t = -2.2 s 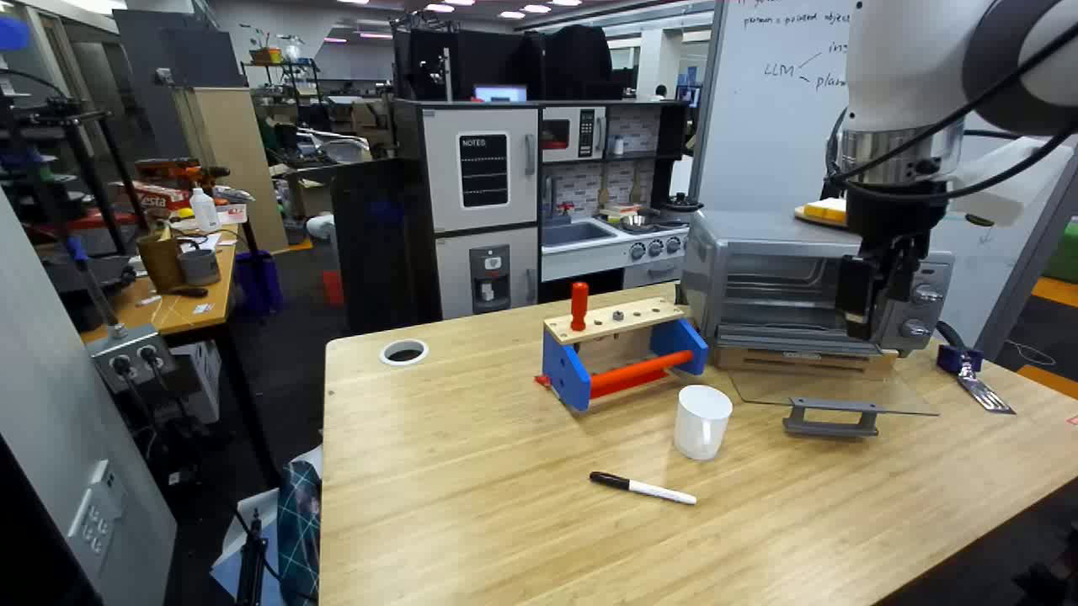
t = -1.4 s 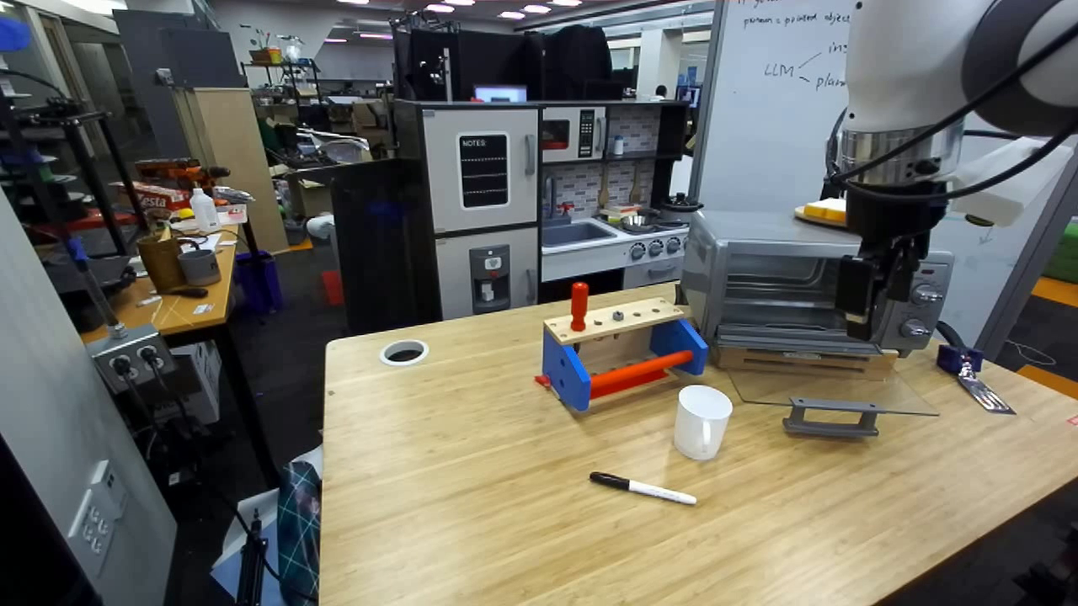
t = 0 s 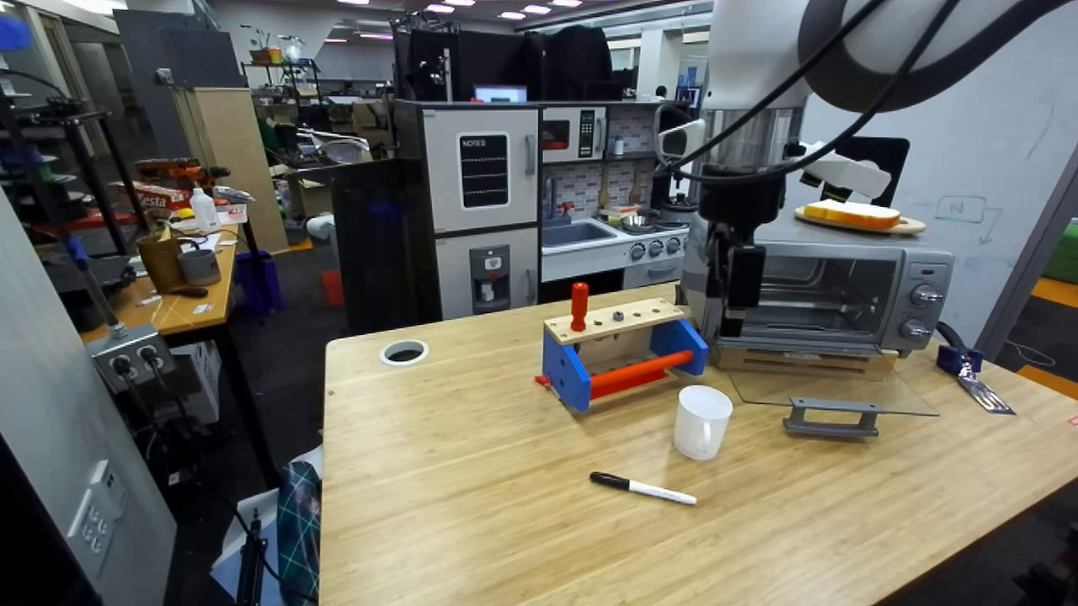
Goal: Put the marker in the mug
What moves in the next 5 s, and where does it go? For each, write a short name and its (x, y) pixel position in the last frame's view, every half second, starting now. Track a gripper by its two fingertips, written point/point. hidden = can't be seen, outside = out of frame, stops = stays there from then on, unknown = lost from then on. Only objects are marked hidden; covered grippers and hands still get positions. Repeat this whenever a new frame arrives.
gripper: (714, 296)/(729, 332) (689, 303)/(703, 343) (687, 293)/(698, 334) (683, 297)/(695, 339) (657, 334)/(673, 378) (647, 383)/(666, 427) (623, 424)/(646, 471) (636, 427)/(659, 471) (650, 448)/(672, 492) (656, 452)/(676, 495) (649, 422)/(666, 462)

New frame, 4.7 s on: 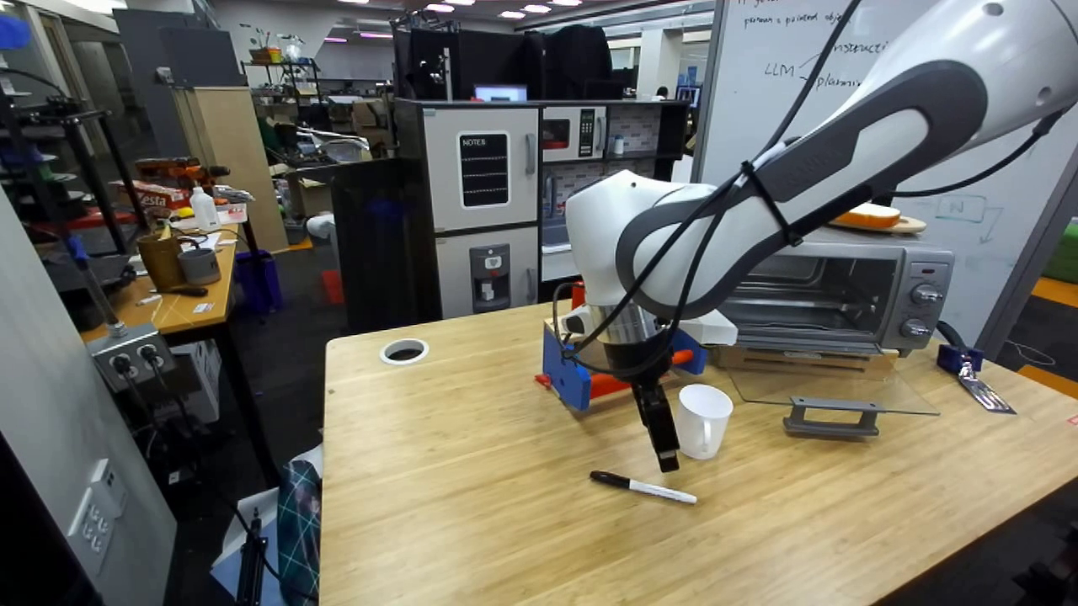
white marker with black cap: (643, 488) (643, 488) (643, 488) (643, 488) (643, 488) (643, 488) (643, 488) (643, 488) (642, 487) (632, 478) (616, 463)
gripper: (652, 430)/(669, 470) (649, 422)/(666, 462) (619, 382)/(631, 416) (609, 422)/(627, 457) (612, 443)/(633, 479) (613, 454)/(630, 491) (608, 461)/(622, 500) (609, 468)/(620, 501) (617, 482)/(621, 495) (616, 480)/(617, 485) (602, 480)/(604, 486)

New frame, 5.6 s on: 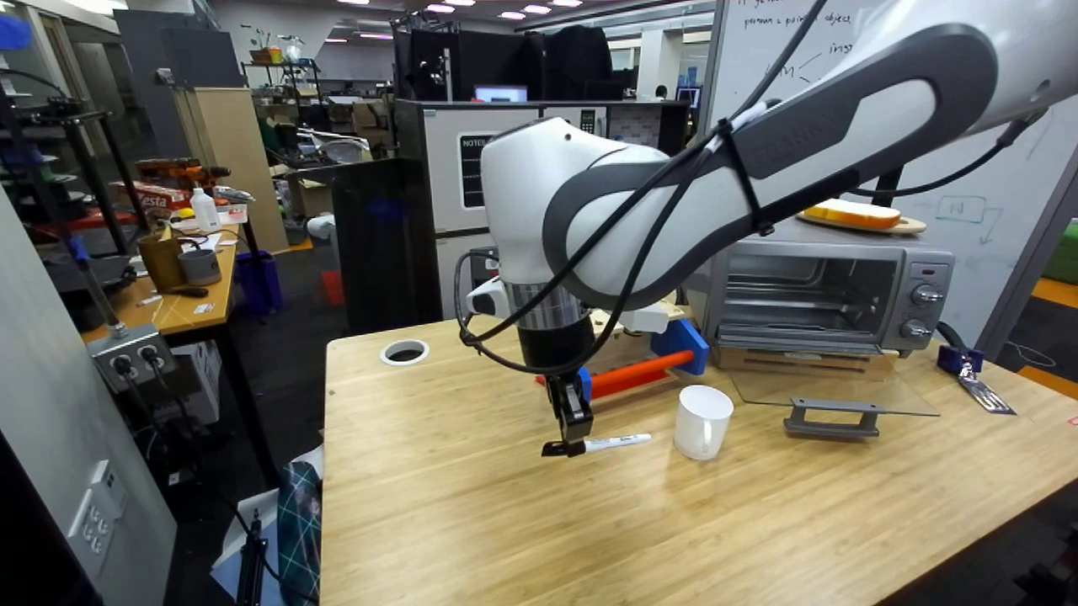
white marker with black cap: (596, 444) (597, 429) (599, 414) (615, 401) (689, 392) (707, 385) (686, 379) (681, 372) (694, 366) (694, 358) (687, 365)
gripper: (570, 444)/(573, 452) (547, 394)/(551, 402) (534, 384)/(538, 391) (591, 389)/(594, 395) (678, 384)/(681, 391) (693, 373)/(695, 380) (654, 354)/(654, 360) (657, 359)/(657, 365) (668, 353)/(667, 359) (677, 339)/(677, 346) (662, 357)/(662, 364)

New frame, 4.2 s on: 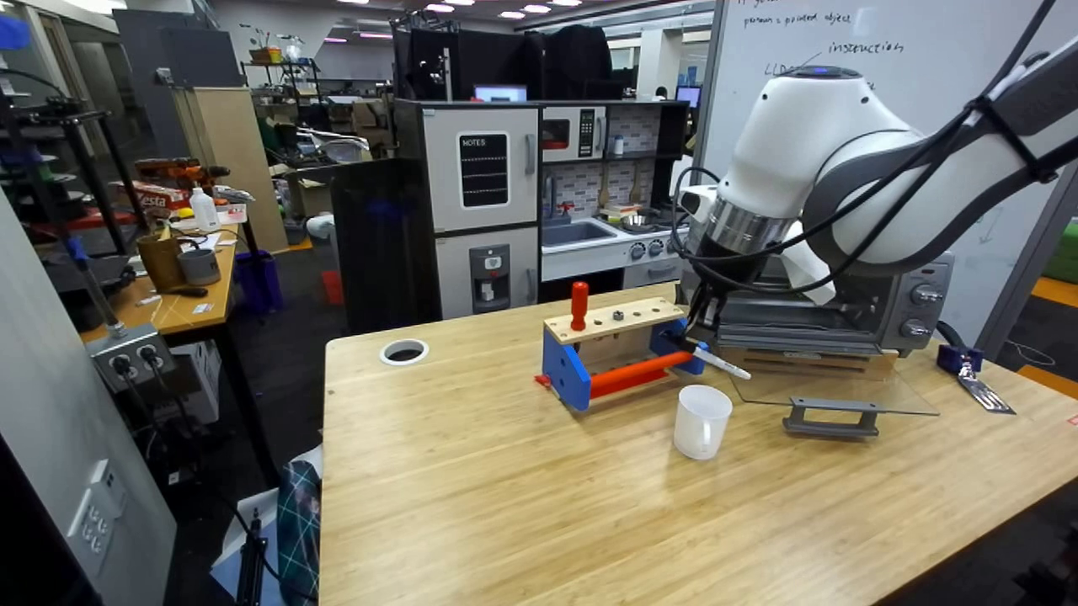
white marker with black cap: (707, 357) (685, 358) (690, 370) (687, 372) (684, 372) (608, 371) (563, 370) (565, 369) (577, 370) (605, 368) (630, 366)
gripper: (685, 343)/(684, 349) (664, 346)/(664, 353) (667, 363)/(667, 370) (668, 364)/(668, 371) (660, 363)/(660, 370) (572, 346)/(569, 352) (549, 350)/(546, 355) (552, 352)/(549, 358) (562, 350)/(560, 356) (593, 352)/(590, 357) (621, 348)/(619, 354)

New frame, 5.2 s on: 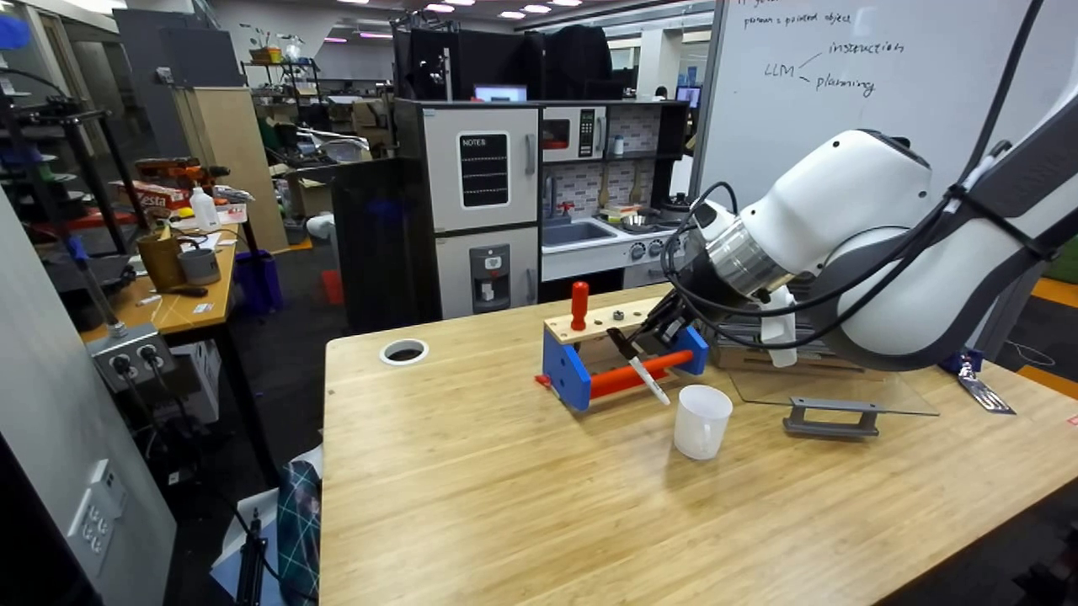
white marker with black cap: (638, 365) (653, 361) (660, 368) (667, 375) (674, 383) (675, 385) (689, 383) (691, 402) stops
gripper: (627, 348)/(625, 353) (640, 340)/(637, 345) (651, 346)/(648, 351) (660, 351)/(657, 356) (665, 366)/(662, 370) (667, 368)/(664, 372) (683, 360)/(679, 364) (682, 363)/(671, 373) (694, 353)/(669, 376) (672, 335)/(649, 366) (709, 328)/(698, 371)

